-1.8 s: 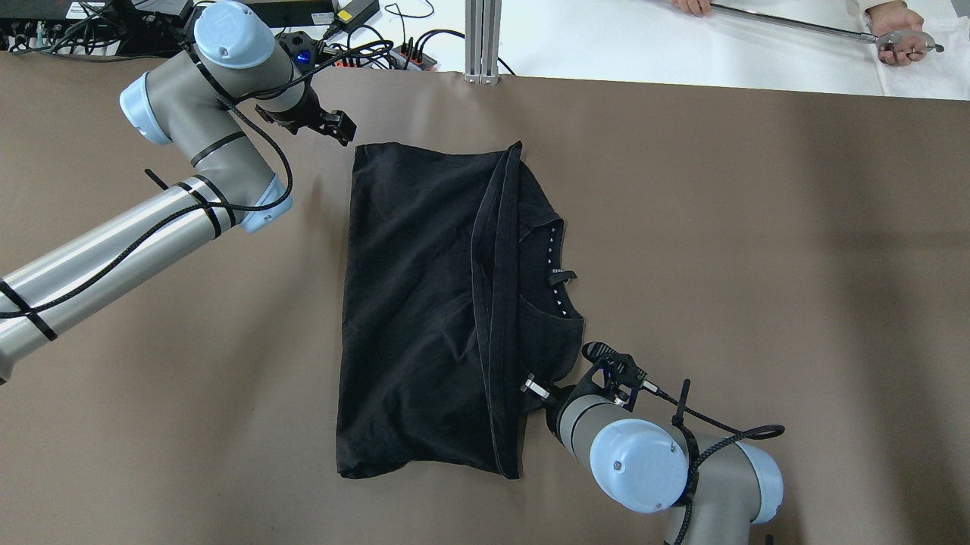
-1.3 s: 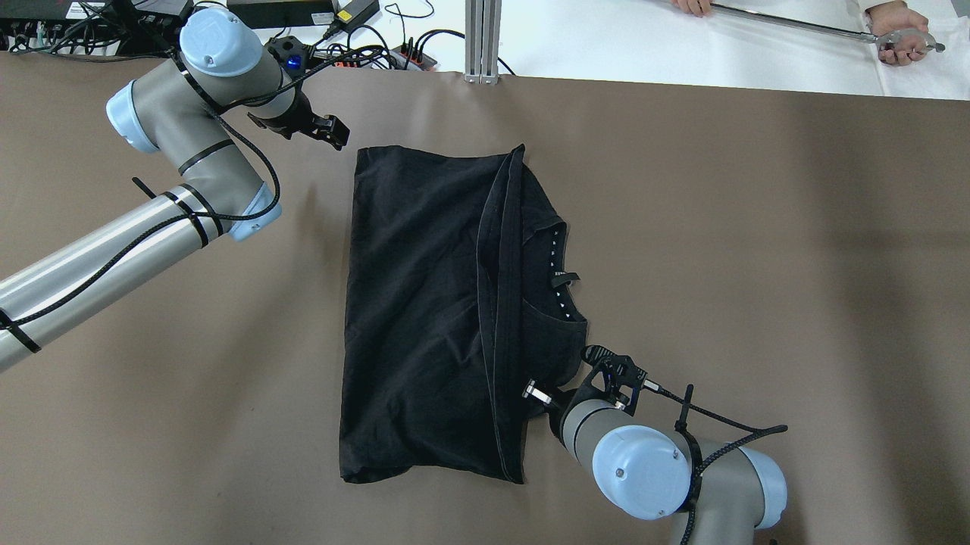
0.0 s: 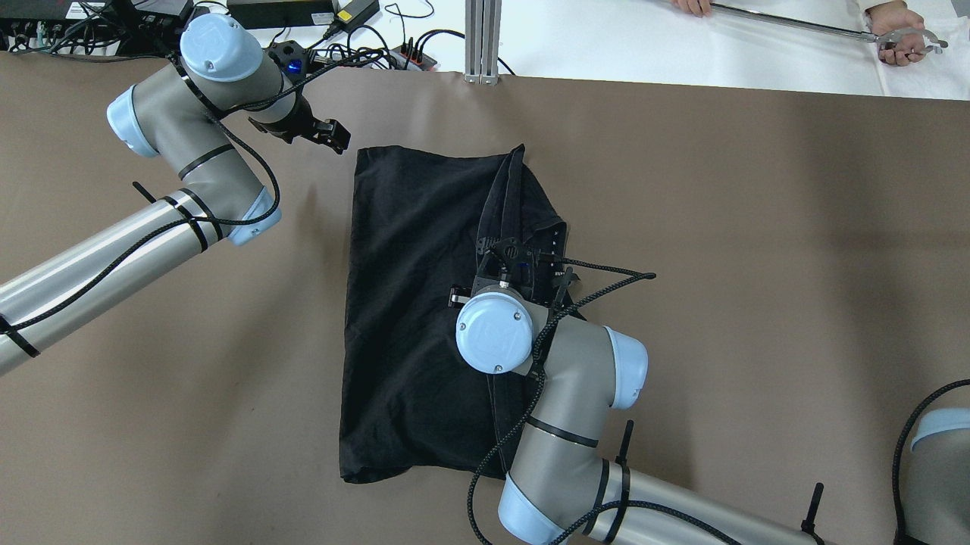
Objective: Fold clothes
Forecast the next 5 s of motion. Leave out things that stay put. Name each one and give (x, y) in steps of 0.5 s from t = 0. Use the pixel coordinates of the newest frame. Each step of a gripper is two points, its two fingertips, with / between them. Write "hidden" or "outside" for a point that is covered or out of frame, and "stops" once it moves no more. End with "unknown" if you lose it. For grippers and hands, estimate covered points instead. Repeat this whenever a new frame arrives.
robot's right gripper: (476, 294)/(527, 305) (498, 299)/(548, 300) (517, 292)/(566, 290) (547, 299)/(596, 295) (516, 303)/(570, 300) (478, 344)/(533, 341) (486, 406)/(532, 391) (506, 418)/(541, 402) (509, 422)/(532, 411) (516, 423)/(519, 422) (551, 424)/(551, 424)

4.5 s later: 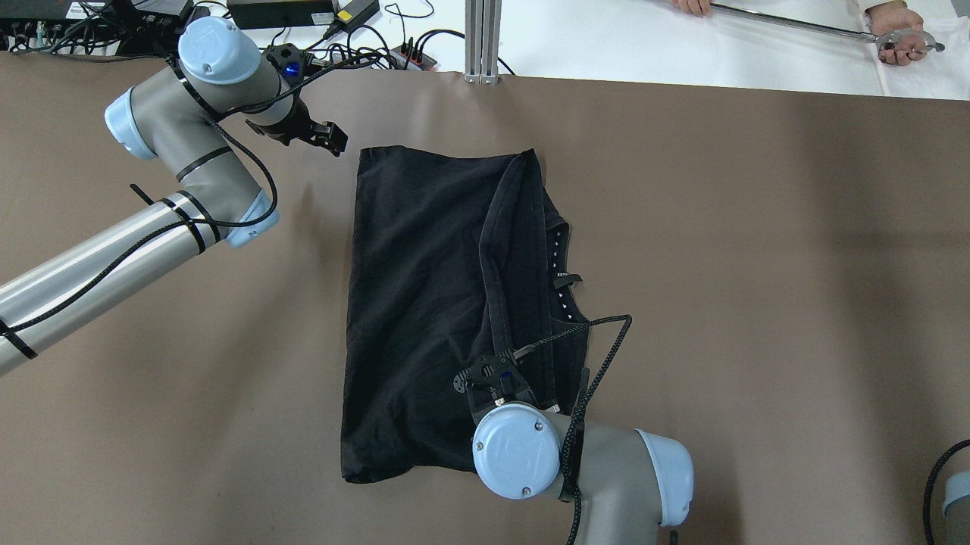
black garment: (453, 315) (467, 322) (476, 327) stops
robot's right gripper: (517, 423)/(518, 422) (555, 425)/(556, 425) (583, 441)/(584, 441) (555, 425)/(600, 414) (543, 375)/(596, 359) (544, 379)/(595, 361) (572, 342)/(621, 325) (581, 297)/(631, 281) (511, 266)/(562, 254) (512, 250)/(559, 239) (559, 237)/(605, 222)

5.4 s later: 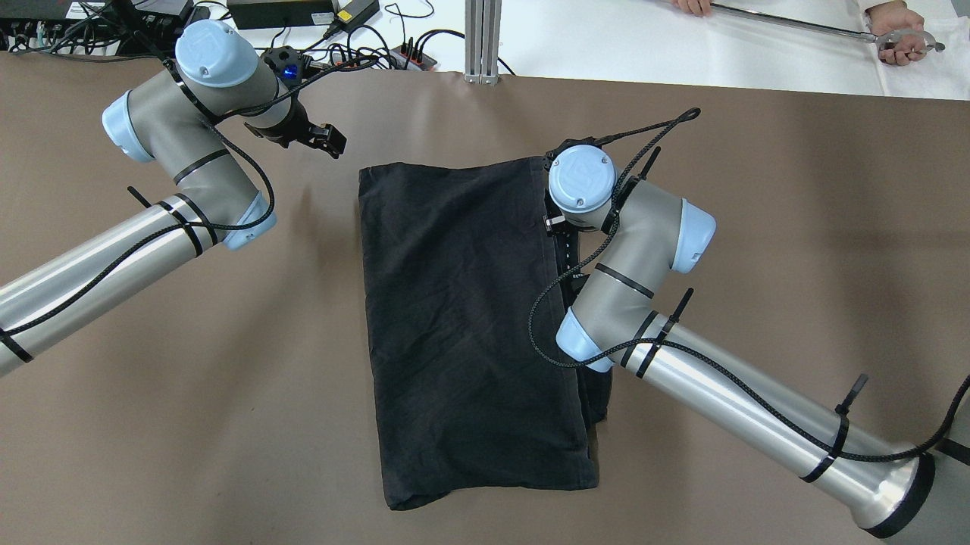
black garment: (477, 329) (477, 329) (477, 329) (477, 329) (477, 329) (477, 329) (457, 319) (443, 314) stops
robot's left gripper: (290, 145)/(336, 155) (290, 170)/(338, 171) (298, 254)/(346, 246) (338, 311)/(384, 303) (362, 330)/(393, 325) (381, 329)/(384, 328) (361, 300)/(362, 300) (342, 285)/(346, 285) (297, 280)/(339, 277) (275, 327)/(321, 310) (295, 401)/(337, 379)
robot's right gripper: (568, 228)/(614, 214) (556, 219)/(607, 218) (569, 228)/(618, 238) (562, 235)/(611, 248) (562, 237)/(612, 249) (563, 238)/(612, 250) (559, 245)/(609, 256) (558, 247)/(607, 259) (548, 259)/(597, 272) (532, 275)/(581, 291) (529, 276)/(576, 295)

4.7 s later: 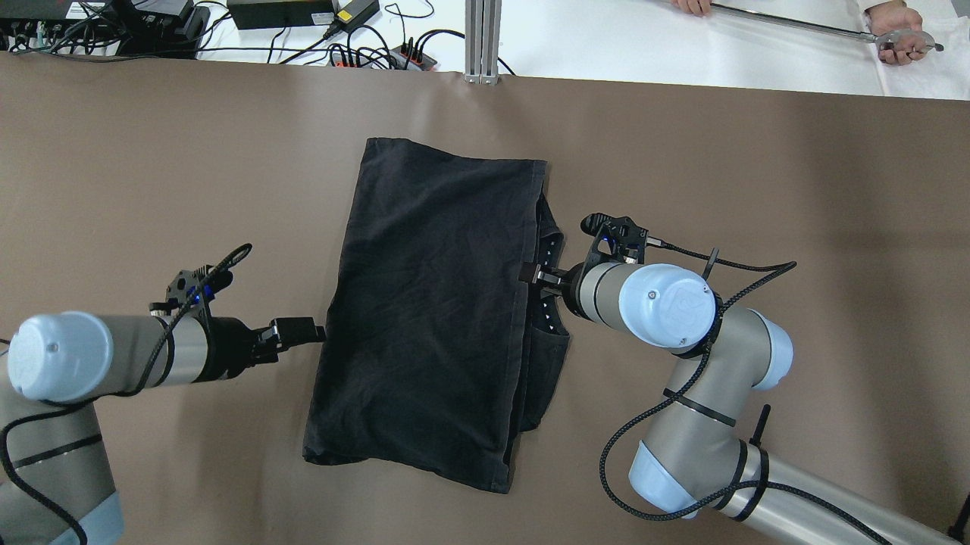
robot's left gripper: (280, 352)/(324, 332) (297, 420)/(339, 397) (299, 453)/(341, 429) (311, 443)/(340, 424) (317, 438)/(339, 424) (334, 431)/(335, 430) stops
robot's right gripper: (532, 276)/(580, 291) (526, 277)/(573, 298) (524, 276)/(570, 299) (524, 276)/(570, 299) (524, 279)/(569, 301) (515, 306)/(559, 330) (525, 364)/(567, 393) (509, 398)/(549, 432) (500, 402)/(539, 436) (494, 401)/(532, 434) (495, 402)/(520, 425)

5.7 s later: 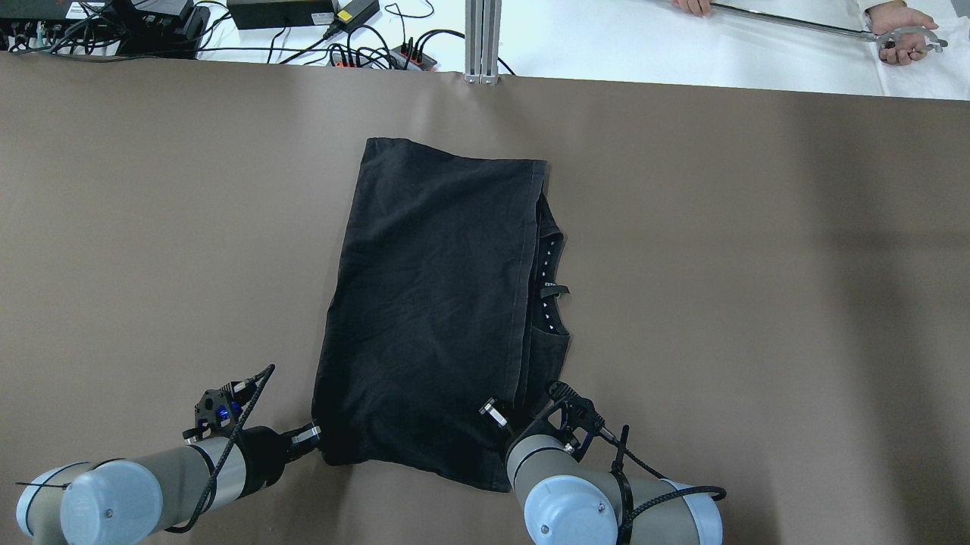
black garment: (441, 313) (441, 314) (447, 323) (458, 351) (467, 355) (475, 313) (481, 291) (484, 286) stops
robot's left gripper: (334, 432)/(335, 431) (334, 432)/(336, 431) (343, 429)/(344, 429) (347, 446)/(348, 445) (359, 421)/(361, 420) (380, 328)/(382, 327) (381, 249)/(383, 248) (399, 210)/(400, 210) (391, 200)/(414, 193) (369, 205)/(419, 190) (366, 206)/(416, 191)
robot's right gripper: (500, 406)/(517, 422) (506, 416)/(507, 417) (514, 419)/(516, 420) (518, 459)/(520, 460) (536, 437)/(538, 438) (556, 337)/(558, 339) (567, 279)/(569, 281) (563, 263)/(565, 264) (539, 236)/(559, 249) (518, 262)/(557, 292) (523, 278)/(548, 301)

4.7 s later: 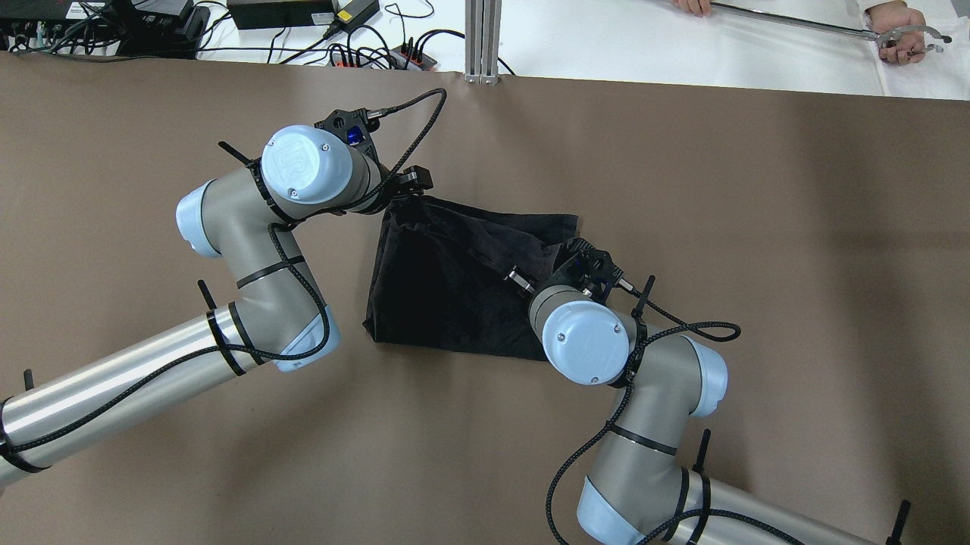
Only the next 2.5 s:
robot's left gripper: (369, 205)/(419, 190) (364, 207)/(414, 192) (361, 208)/(411, 193) (344, 216)/(394, 201) (337, 217)/(387, 203) (192, 210)/(248, 210)
robot's right gripper: (518, 276)/(555, 305) (532, 274)/(543, 285) (563, 237)/(564, 238) (565, 205)/(567, 206) (558, 194)/(593, 210) (666, 215)/(716, 214)

